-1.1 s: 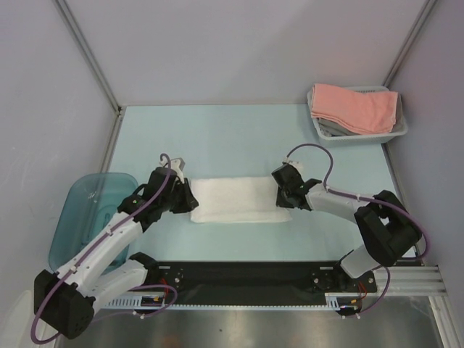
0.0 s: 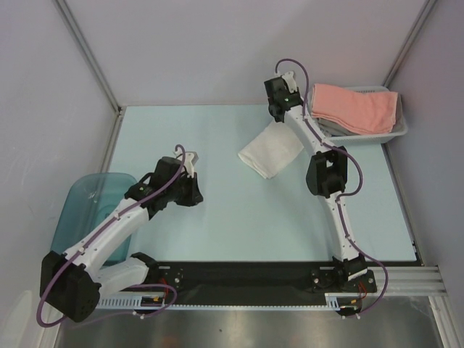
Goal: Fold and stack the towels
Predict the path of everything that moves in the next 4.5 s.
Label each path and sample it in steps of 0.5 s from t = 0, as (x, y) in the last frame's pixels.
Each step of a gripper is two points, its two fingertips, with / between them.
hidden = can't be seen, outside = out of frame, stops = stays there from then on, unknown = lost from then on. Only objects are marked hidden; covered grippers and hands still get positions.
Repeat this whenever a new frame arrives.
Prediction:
white towel: (280, 138) (287, 129) (304, 113) (320, 98) (325, 93) (329, 87) (341, 89) (339, 102) (336, 107) (341, 107)
robot's right gripper: (303, 112)/(303, 112) (311, 98)/(311, 98) (329, 85)/(329, 85) (342, 67)/(342, 67) (345, 61)/(345, 61) (357, 48)/(357, 48) (379, 52)/(379, 52) (374, 99)/(394, 104) (349, 85)/(371, 94) (278, 116)/(303, 119)

